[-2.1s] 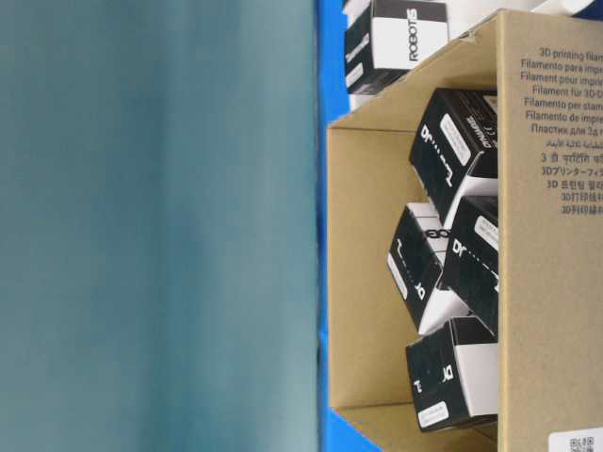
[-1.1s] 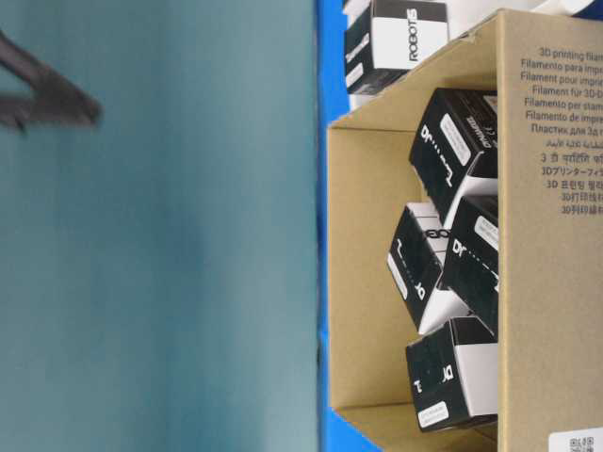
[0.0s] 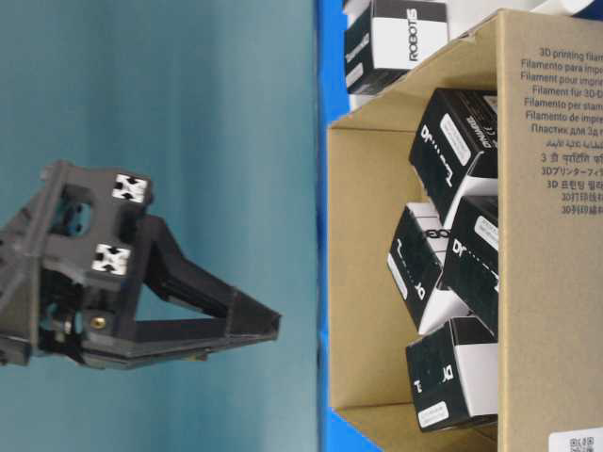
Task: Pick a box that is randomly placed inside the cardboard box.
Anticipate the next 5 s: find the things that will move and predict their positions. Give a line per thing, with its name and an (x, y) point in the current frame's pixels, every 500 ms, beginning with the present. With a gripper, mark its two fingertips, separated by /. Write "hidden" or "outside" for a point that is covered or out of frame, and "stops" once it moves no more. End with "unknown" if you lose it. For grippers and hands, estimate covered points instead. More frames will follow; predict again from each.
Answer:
black and white small box: (455, 374) (455, 374) (455, 374) (455, 373) (456, 372) (397, 383) (167, 326) (18, 158) (94, 37) (253, 7) (406, 0)
black robot gripper: (280, 326)/(275, 326) (361, 344)/(342, 337) (441, 361)/(408, 349) (479, 365)/(440, 352) (490, 359)/(450, 351) (430, 370)/(394, 362) (171, 321)/(160, 317) (17, 144)/(14, 161) (93, 18)/(88, 43) (258, 0)/(244, 19) (420, 0)/(392, 10)

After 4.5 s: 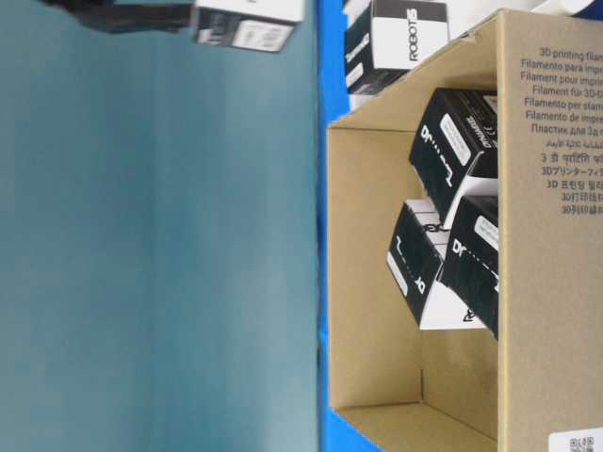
black and white small box: (250, 8) (405, 0) (450, 8) stops
black robot gripper: (254, 0)/(240, 19) (419, 0)/(391, 9) (469, 0)/(431, 21) (479, 0)/(427, 31) (490, 0)/(423, 41) (369, 36)/(317, 69) (211, 83)/(184, 102) (84, 121)/(75, 128) outside outside outside

